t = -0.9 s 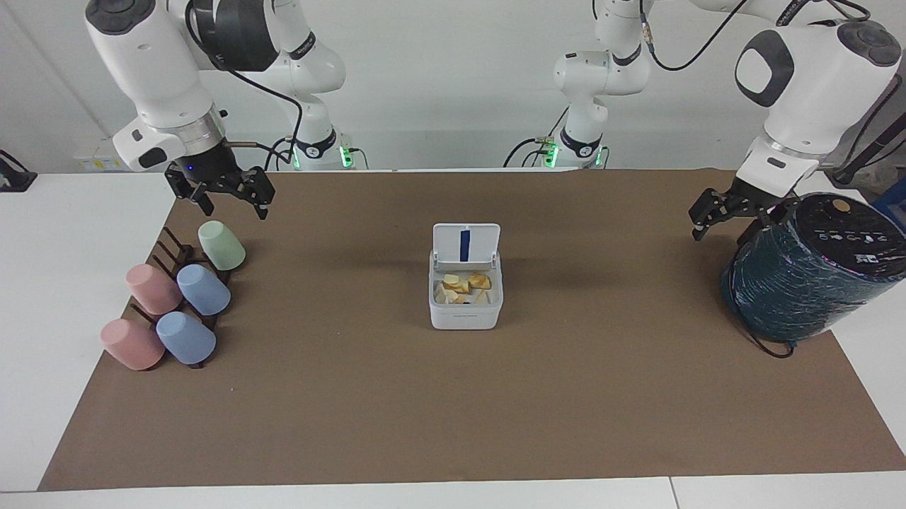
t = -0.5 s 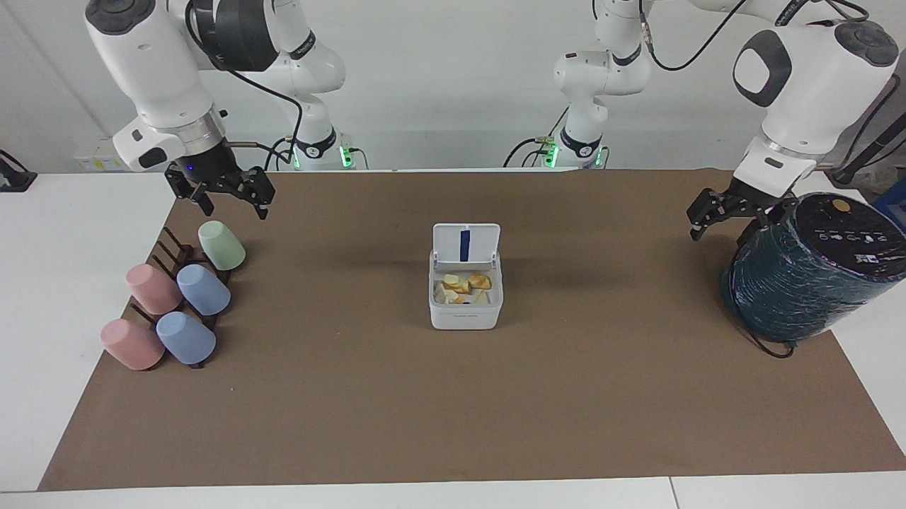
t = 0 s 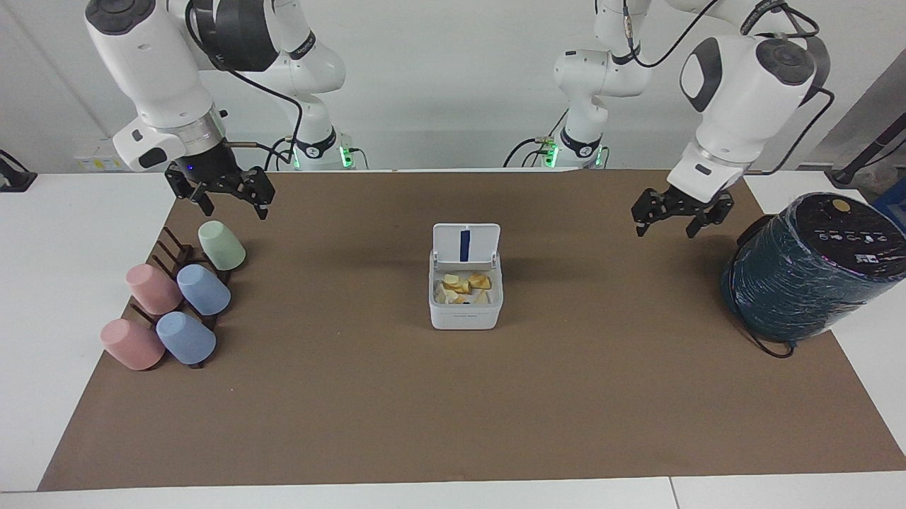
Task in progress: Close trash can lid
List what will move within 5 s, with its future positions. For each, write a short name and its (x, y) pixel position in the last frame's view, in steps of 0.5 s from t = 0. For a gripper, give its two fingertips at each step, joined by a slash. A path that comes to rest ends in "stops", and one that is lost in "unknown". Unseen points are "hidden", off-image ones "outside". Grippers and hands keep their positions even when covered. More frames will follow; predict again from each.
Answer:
white trash can lid: (466, 243) (466, 243) (466, 243) (466, 243) (465, 246) (464, 254) (464, 263) (464, 273) stops
right gripper: (640, 235)/(691, 236) (578, 229)/(607, 225) (555, 218)/(567, 217) (527, 218)/(532, 218) (506, 234)/(510, 234) (494, 254)/(498, 254) (488, 270)/(493, 271) (484, 287)/(488, 288) (478, 298)/(482, 300) (475, 305)/(479, 306) (500, 313)/(504, 315)

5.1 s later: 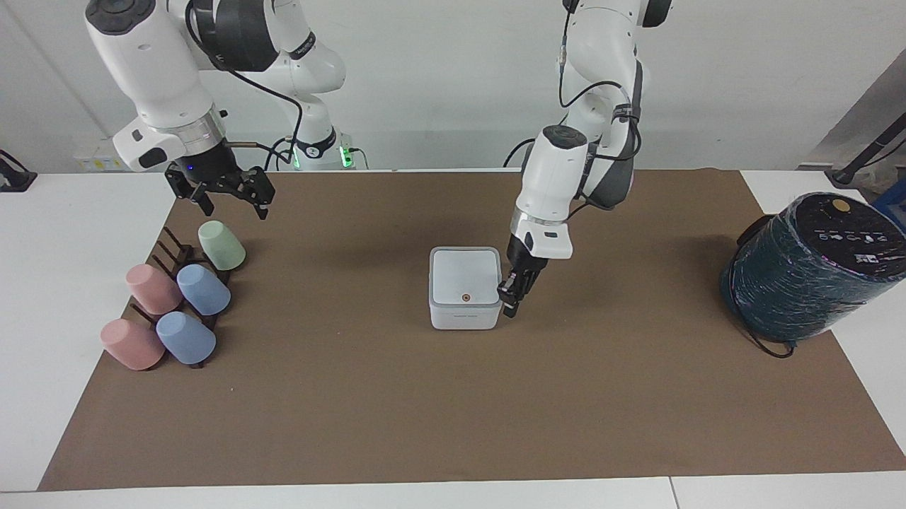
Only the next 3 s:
right gripper: (507, 315)/(511, 317) (563, 302)/(568, 303) (617, 290)/(622, 291) (676, 268)/(680, 269) (726, 236)/(730, 237) (717, 224)/(730, 226) (698, 225)/(742, 229)

